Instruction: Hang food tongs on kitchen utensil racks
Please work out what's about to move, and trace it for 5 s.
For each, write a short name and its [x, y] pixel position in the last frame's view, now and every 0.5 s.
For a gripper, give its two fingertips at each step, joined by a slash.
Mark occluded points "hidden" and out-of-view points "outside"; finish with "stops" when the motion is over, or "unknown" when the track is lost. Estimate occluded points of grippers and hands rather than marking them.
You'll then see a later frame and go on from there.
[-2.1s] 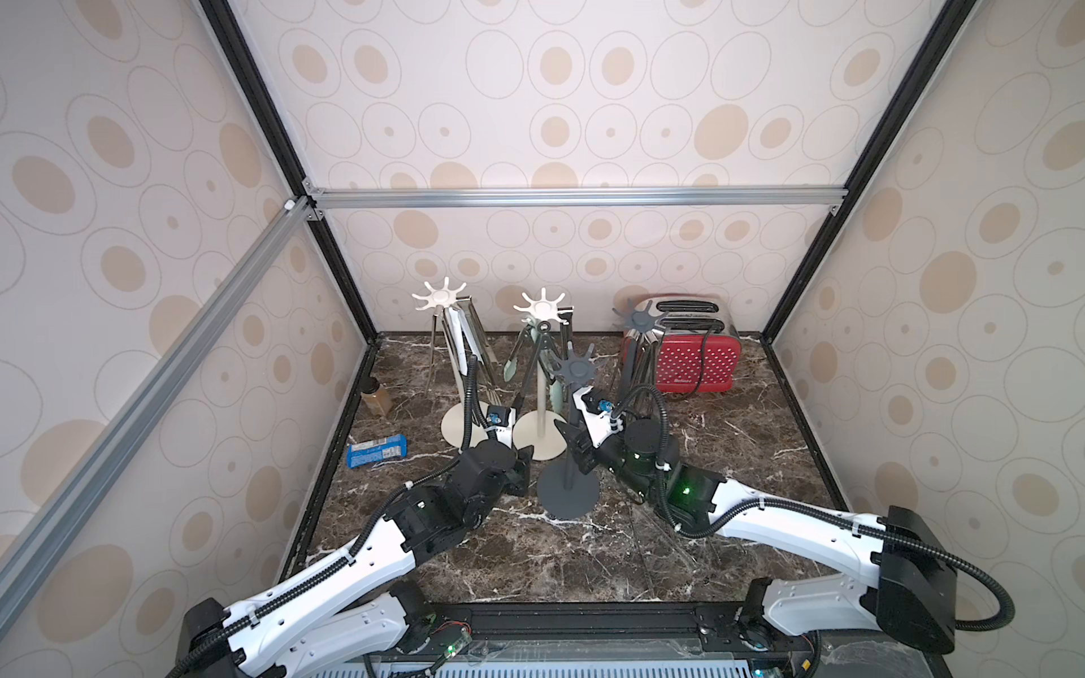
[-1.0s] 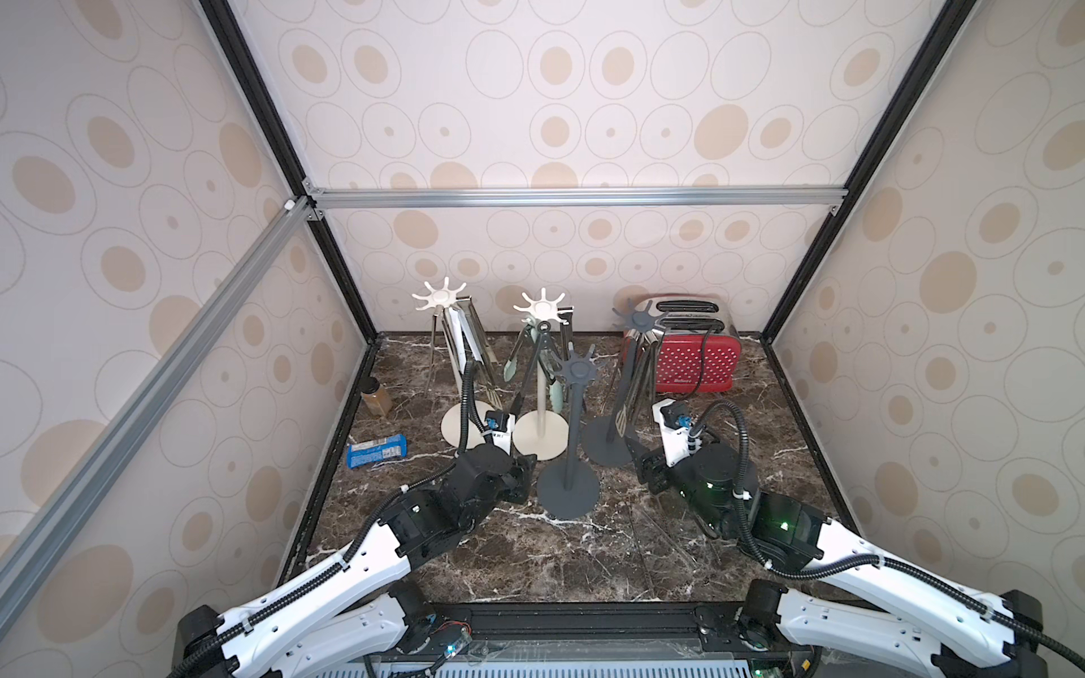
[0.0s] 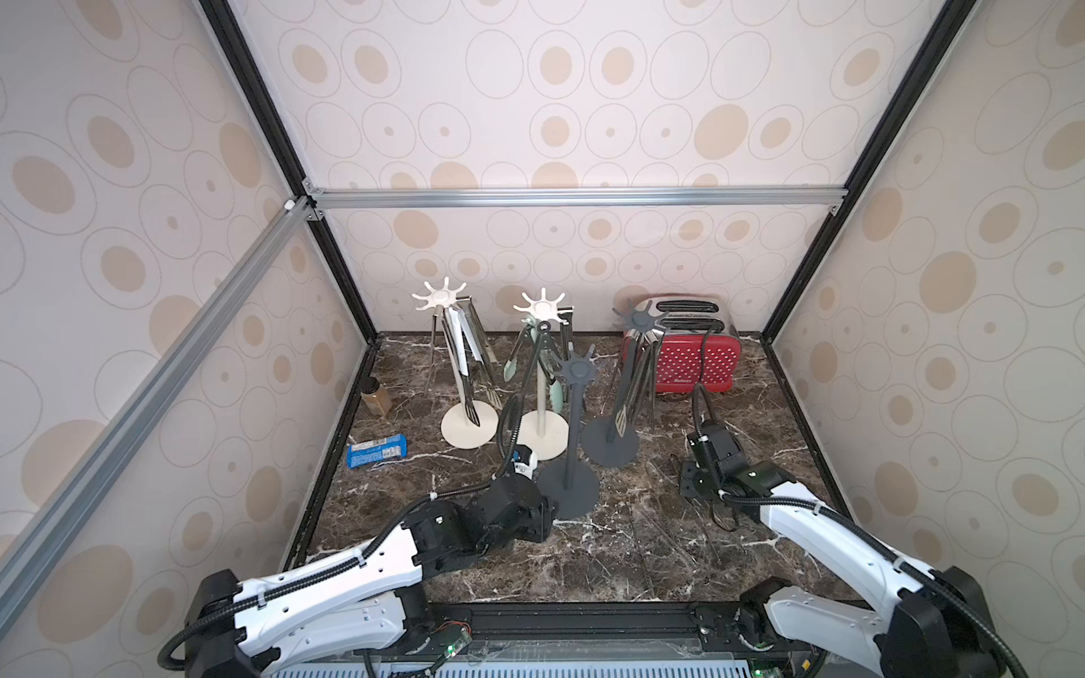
long steel tongs: [692, 497] [692, 497] [692, 497] [693, 470] [688, 449] [659, 441] [637, 433] [625, 429] [616, 428] stops
robot's left gripper: [537, 506]/[558, 508] [514, 506]/[536, 506] [509, 505]/[531, 504] [510, 504]/[531, 504] [539, 491]/[558, 496] [593, 448]/[611, 463] [611, 433]/[627, 455] [602, 430]/[619, 455] [616, 432]/[632, 456] [614, 427]/[623, 442] [613, 430]/[614, 431]
robot's right gripper: [685, 476]/[698, 478] [680, 484]/[689, 486] [681, 481]/[684, 482] [689, 460]/[689, 460] [680, 420]/[680, 420] [655, 412]/[655, 412] [621, 408]/[621, 408] [622, 402]/[622, 402] [607, 402]/[607, 402] [603, 403]/[603, 403] [611, 411]/[611, 411]

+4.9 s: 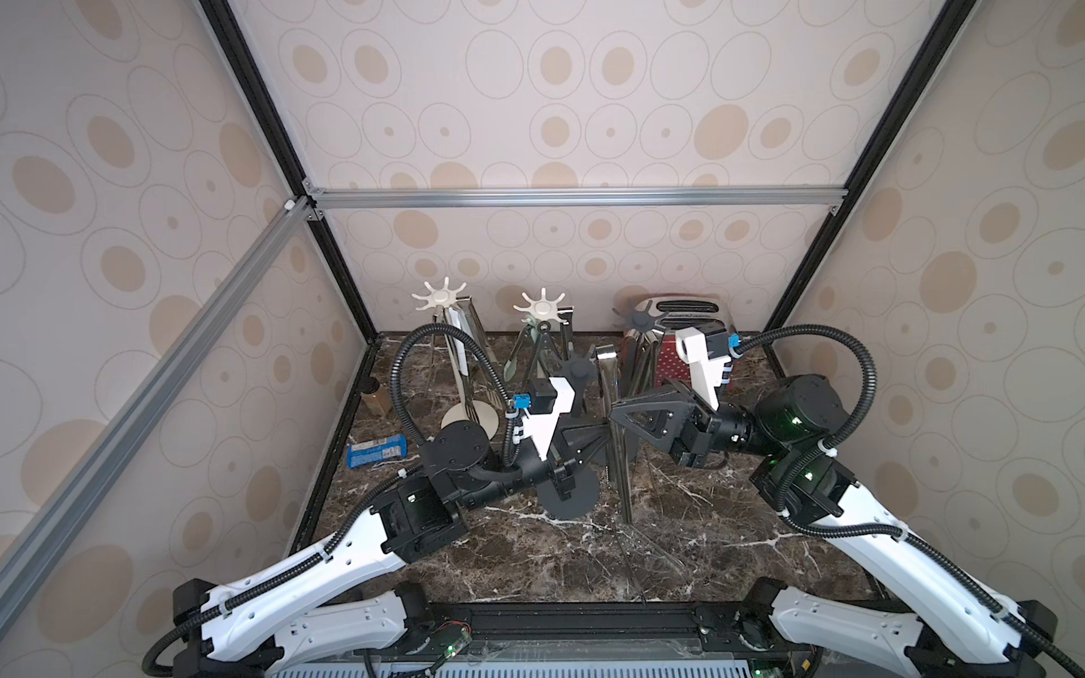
long steel tongs: [617, 432] [580, 432] [553, 436] [563, 427] [565, 428] [562, 436] [556, 437] stops
robot's left gripper: [616, 429]/[616, 430] [573, 431]/[574, 431] [539, 434]/[540, 434] [547, 432]/[548, 432] [548, 434]/[548, 434] [548, 442]/[548, 443] [544, 445]/[550, 449] [539, 444]/[552, 451] [523, 454]/[538, 462] [512, 466]/[529, 474] [511, 467]/[528, 475]
robot's right gripper: [611, 409]/[611, 409] [624, 421]/[619, 401] [644, 434]/[645, 411] [642, 437]/[644, 414] [641, 439]/[643, 417] [636, 436]/[641, 416] [630, 437]/[638, 420] [643, 429]/[659, 421] [659, 470]/[681, 468] [654, 493]/[674, 493] [656, 497]/[661, 497]

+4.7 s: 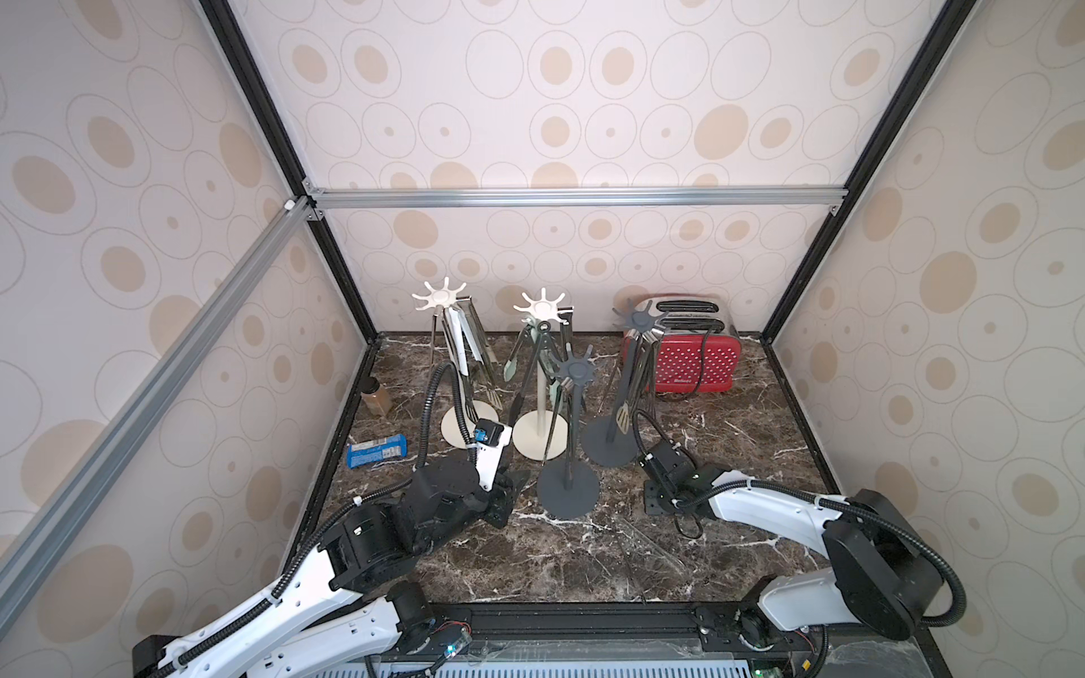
short steel tongs: [648, 495] [650, 494] [670, 478] [686, 442] [651, 432] [630, 424] [616, 413] [609, 412] [607, 418] [603, 425] [597, 424]
robot's right gripper: [652, 498]/[666, 498] [659, 497]/[660, 497] [674, 493]/[675, 493] [705, 452]/[706, 452] [663, 440]/[663, 440] [643, 418]/[643, 418] [632, 411]/[633, 411] [620, 423]/[620, 423] [619, 430]/[619, 430] [614, 435]/[615, 433] [613, 440]/[616, 437]

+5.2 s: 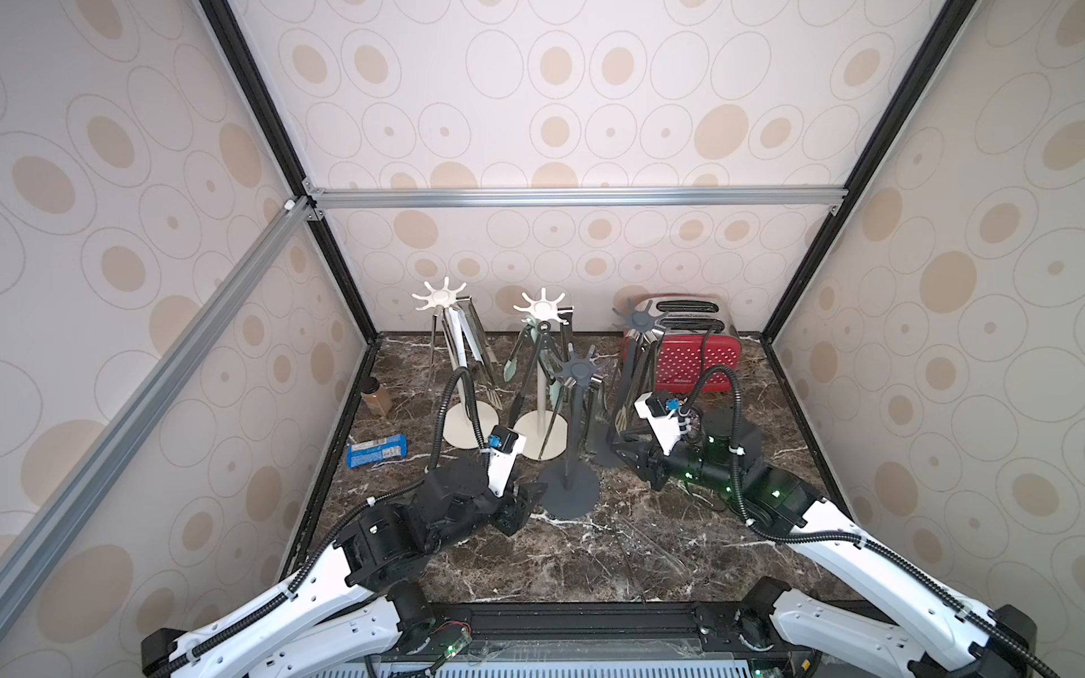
slim steel tongs: [653, 546] [653, 546] [653, 546] [653, 546] [653, 546] [653, 546] [650, 544] [648, 529] [640, 491] [638, 462] [602, 442]
robot's left gripper: [523, 475]/[545, 487] [536, 477]/[555, 489] [541, 469]/[562, 481] [494, 463]/[521, 472] [496, 465]/[523, 474] [506, 469]/[532, 479] [515, 471]/[541, 482] [519, 473]/[545, 484] stops
robot's right gripper: [612, 445]/[620, 435] [622, 447]/[636, 433] [648, 446]/[669, 438] [650, 519]/[672, 512] [642, 542]/[663, 535] [646, 538]/[656, 536] [651, 535]/[656, 534] [657, 531]/[657, 531] [670, 485]/[670, 485] [658, 446]/[658, 446] [622, 416]/[622, 416]

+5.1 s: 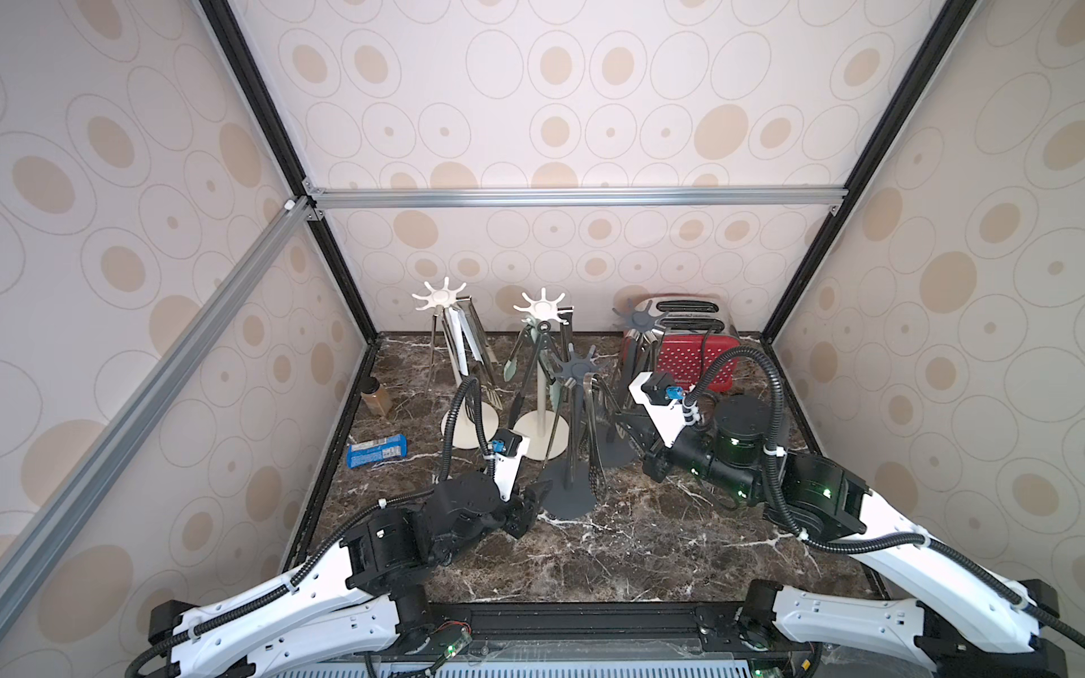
robot's left gripper: [527, 473]/[551, 485] [527, 472]/[551, 485] [527, 472]/[551, 485] [526, 472]/[551, 485] [524, 471]/[548, 484] [503, 464]/[533, 473] [440, 444]/[469, 436] [387, 430]/[430, 411] [365, 457]/[409, 438] [395, 438]/[436, 429] [397, 427]/[438, 419]
robot's right gripper: [616, 413]/[616, 413] [612, 409]/[612, 409] [611, 420]/[611, 420] [611, 421]/[612, 421] [604, 429]/[611, 423] [601, 446]/[632, 420] [677, 440]/[721, 435] [729, 444]/[769, 458] [730, 434]/[769, 446] [699, 437]/[734, 440] [691, 420]/[730, 421]

